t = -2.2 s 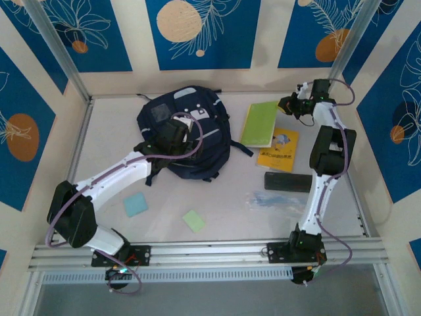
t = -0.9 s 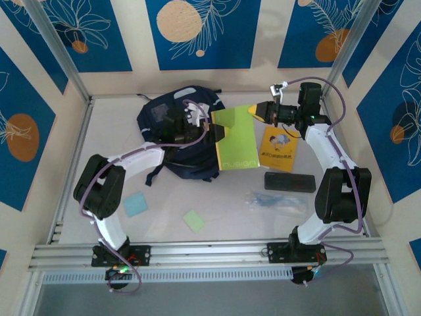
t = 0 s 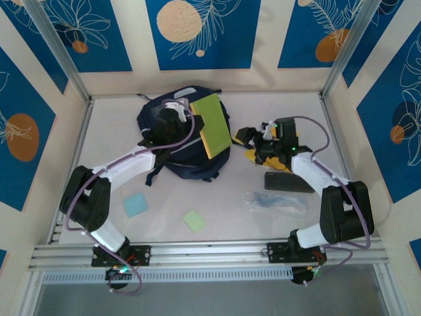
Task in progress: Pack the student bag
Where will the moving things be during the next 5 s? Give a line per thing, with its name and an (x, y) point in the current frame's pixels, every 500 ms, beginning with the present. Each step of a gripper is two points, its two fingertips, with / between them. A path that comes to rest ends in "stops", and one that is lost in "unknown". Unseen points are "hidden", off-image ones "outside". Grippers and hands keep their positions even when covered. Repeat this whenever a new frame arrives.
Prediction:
green notebook with yellow spine: (211, 126) (204, 128) (201, 126) (214, 122) (254, 118) (269, 125) (271, 129) (270, 130) (274, 128) (276, 128) (225, 140)
robot's left gripper: (202, 118)/(203, 118) (194, 124)/(194, 124) (187, 122)/(188, 121) (183, 134)/(196, 128) (191, 136)/(207, 140) (193, 144)/(207, 151) (196, 150)/(210, 157) (196, 151)/(210, 159) (202, 153)/(202, 153) (193, 127)/(193, 127) (189, 111)/(189, 111)
robot's right gripper: (234, 138)/(244, 152) (214, 138)/(221, 152) (209, 135)/(213, 147) (223, 135)/(223, 135) (260, 129)/(261, 129) (278, 137)/(278, 138) (277, 140)/(278, 140) (277, 141)/(278, 141) (279, 140)/(279, 140) (283, 141)/(283, 141) (239, 150)/(240, 151)

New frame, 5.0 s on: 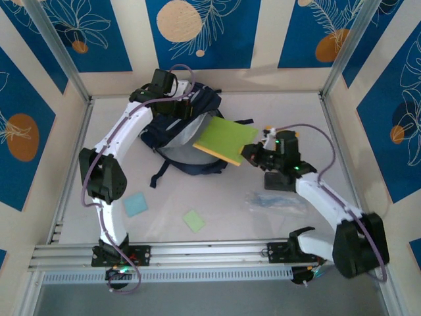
navy blue backpack: (184, 129) (184, 128) (181, 128) (178, 128) (175, 129) (172, 130) stops
yellow illustrated book: (278, 149) (278, 149) (278, 149) (278, 149) (278, 149) (278, 149) (275, 148) (269, 143) (265, 141) (251, 144) (234, 151)
robot's left gripper: (189, 111)/(189, 111) (192, 112)/(192, 112) (187, 112)/(187, 112) (184, 113)/(185, 113) (175, 134)/(188, 133) (216, 137)/(229, 139) (245, 158)/(255, 159) (248, 158)/(257, 160) (241, 161)/(252, 162) (201, 126)/(213, 122) (177, 135)/(189, 129)
robot's right gripper: (240, 150)/(241, 151) (195, 129)/(196, 129) (178, 119)/(183, 124) (217, 121)/(225, 133) (273, 130)/(288, 140) (285, 146)/(299, 155) (278, 148)/(288, 155) (273, 143)/(277, 147) (271, 143)/(272, 143) (255, 118)/(256, 119) (219, 117)/(219, 117)

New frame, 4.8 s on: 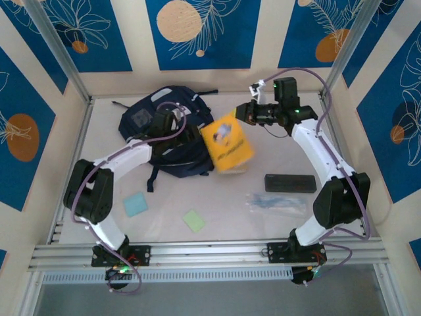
yellow illustrated book: (228, 143) (243, 163) (242, 163) (239, 163) (234, 161) (225, 147) (216, 131) (215, 139) (215, 147) (209, 139) (203, 119)
robot's left gripper: (186, 137)/(197, 132) (176, 135)/(187, 129) (201, 151)/(211, 146) (206, 153)/(217, 148) (207, 153)/(217, 148) (205, 150)/(215, 145) (175, 134)/(187, 127) (173, 147)/(184, 140) (197, 154)/(207, 149) (202, 143)/(204, 142) (196, 115)/(197, 114)
robot's right gripper: (232, 114)/(232, 115) (220, 132)/(220, 132) (247, 150)/(257, 154) (249, 162)/(260, 166) (240, 150)/(244, 153) (241, 144)/(242, 145) (210, 127)/(210, 127) (215, 147)/(215, 148) (215, 147)/(218, 148) (225, 139)/(237, 148) (211, 142)/(221, 155)

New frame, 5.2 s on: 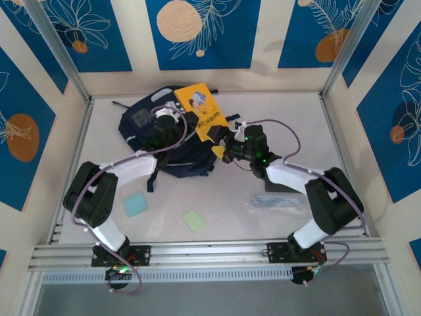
navy blue backpack: (172, 130) (172, 130) (172, 130) (171, 130) (170, 128) (178, 131) (191, 132) (195, 133) stops
yellow illustrated book: (201, 112) (212, 114) (228, 117) (258, 130) (267, 135) (262, 133) (224, 140) hidden hidden hidden hidden
robot's left gripper: (196, 115)/(197, 114) (192, 122)/(193, 121) (183, 130)/(196, 126) (187, 140)/(200, 143) (193, 144)/(193, 145) (197, 126)/(197, 126) (206, 111)/(206, 111) (208, 109)/(208, 109) (203, 108)/(204, 108) (202, 109)/(205, 108) (173, 142)/(188, 135)
robot's right gripper: (205, 133)/(213, 147) (204, 131)/(205, 134) (232, 130)/(233, 132) (264, 143)/(266, 145) (270, 146)/(271, 148) (266, 145)/(268, 147) (231, 150)/(232, 151) (197, 134)/(199, 135) (199, 133)/(205, 139) (230, 132)/(246, 139) (244, 130)/(260, 138)

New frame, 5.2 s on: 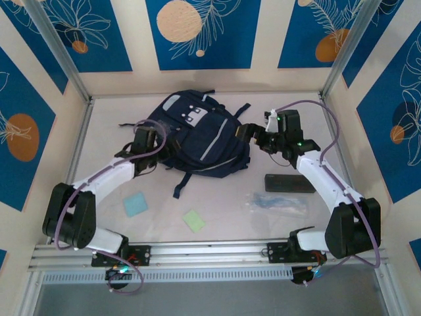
navy blue backpack: (197, 134) (197, 134) (199, 132) (204, 131) stops
robot's left gripper: (160, 156)/(176, 147) (155, 164)/(165, 153) (168, 156)/(168, 156) (179, 150)/(179, 150) (184, 151)/(184, 151) (184, 151)/(184, 150) (181, 151)/(181, 151) (181, 142)/(189, 131) (189, 157)/(193, 151) (189, 153)/(189, 153) (179, 145)/(180, 145)
robot's right gripper: (238, 133)/(254, 140) (225, 144)/(243, 149) (210, 155)/(228, 157) (193, 167)/(206, 168) (191, 163)/(203, 163) (200, 159)/(200, 159) (217, 169)/(217, 169) (222, 169)/(222, 169) (198, 164)/(198, 164) (234, 164)/(234, 164) (231, 170)/(231, 170)

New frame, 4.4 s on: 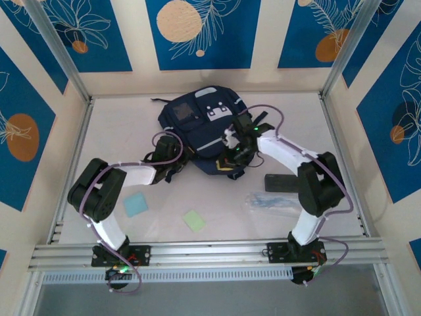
navy blue backpack: (208, 130) (207, 129) (209, 129) (207, 128) (208, 129) (205, 130) (201, 131) (199, 130) (202, 130) (208, 130) (208, 130)
robot's left gripper: (191, 153)/(192, 152) (182, 150)/(182, 149) (167, 142)/(177, 133) (169, 170)/(178, 157) (184, 159)/(184, 158) (179, 160)/(179, 159) (172, 162)/(173, 162) (166, 161)/(167, 160) (162, 158)/(163, 157) (161, 145)/(162, 145) (162, 147)/(163, 146)
robot's right gripper: (220, 168)/(220, 168) (239, 167)/(239, 167) (194, 168)/(195, 168) (185, 156)/(185, 156) (192, 162)/(192, 162) (222, 166)/(222, 166) (246, 150)/(246, 150) (243, 138)/(244, 137) (262, 151)/(262, 151) (245, 146)/(254, 146) (218, 140)/(230, 139)

